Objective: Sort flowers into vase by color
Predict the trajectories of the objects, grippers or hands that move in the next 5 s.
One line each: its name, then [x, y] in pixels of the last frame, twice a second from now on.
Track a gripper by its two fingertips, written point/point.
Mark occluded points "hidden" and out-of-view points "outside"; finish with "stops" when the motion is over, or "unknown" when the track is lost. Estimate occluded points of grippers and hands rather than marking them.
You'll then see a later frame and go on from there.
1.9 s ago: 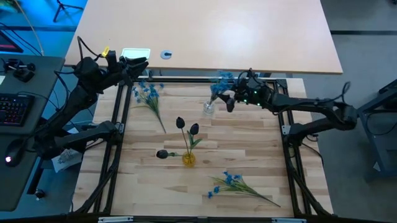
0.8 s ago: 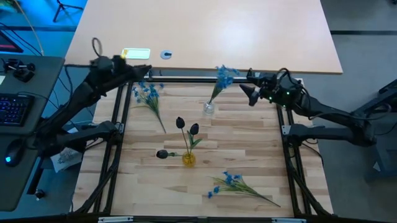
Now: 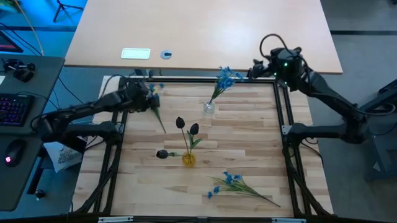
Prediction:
blue flower bunch: [150, 102] [150, 102] [151, 100] [153, 69] [173, 54] [197, 57] [206, 62] [208, 66] [208, 70] [207, 75] [206, 79]
robot's left gripper: [149, 106]/[156, 104] [151, 113]/[157, 110] [151, 112]/[155, 110] [159, 94]/[159, 94] [176, 68]/[176, 68] [204, 73]/[204, 73] [209, 79]/[209, 79] [209, 81]/[209, 81] [210, 84]/[211, 86] [208, 90]/[209, 95] [190, 96]/[192, 103]
robot's right gripper: [253, 61]/[265, 58] [263, 60]/[275, 59] [261, 62]/[273, 61] [255, 67]/[265, 65] [242, 64]/[249, 60] [237, 68]/[244, 64] stops

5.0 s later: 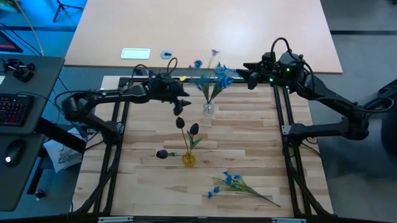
blue flower bunch: [238, 188] [238, 188] [238, 188] [238, 188] [238, 188] [232, 164] [233, 131] [234, 97] [220, 88] [216, 89] [211, 89]
robot's left gripper: [190, 96]/[192, 103] [175, 101]/[178, 106] [172, 98]/[175, 103] stops
robot's right gripper: [237, 71]/[243, 66] [235, 113]/[240, 108] [240, 175]/[244, 171] [252, 197]/[257, 190] [254, 199]/[260, 192] [258, 188]/[258, 188] [233, 139]/[233, 139] [219, 104]/[219, 104] [210, 93]/[210, 93] [212, 94]/[212, 94] [212, 95]/[213, 94]

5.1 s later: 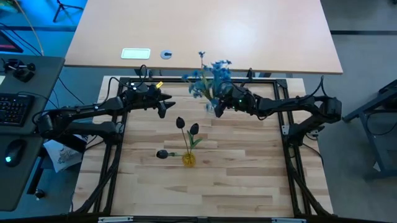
blue flower bunch: [210, 89] [208, 94] [210, 100] stops
robot's left gripper: [172, 98]/[175, 103] [166, 89]/[170, 94] [157, 81]/[161, 86] [168, 90]/[169, 95] [163, 108]/[163, 108] [159, 109]/[159, 109] [159, 109]/[159, 109] [159, 109]/[159, 109] [159, 110]/[159, 110] [150, 108]/[150, 108] [145, 103]/[145, 103]
robot's right gripper: [211, 98]/[214, 95] [213, 104]/[219, 94] [226, 102]/[231, 92] [232, 106]/[236, 96] [235, 115]/[235, 109] [247, 125]/[246, 124] [244, 129]/[244, 129] [248, 135]/[248, 135] [246, 139]/[246, 139] [253, 135]/[253, 135] [252, 136]/[252, 136]

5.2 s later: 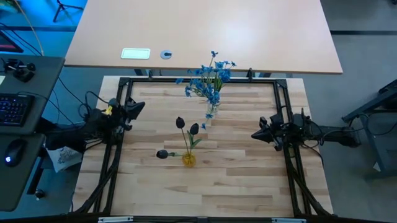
robot's left gripper: [145, 103]/[145, 104] [148, 111]/[148, 111] [156, 122]/[156, 122] stops

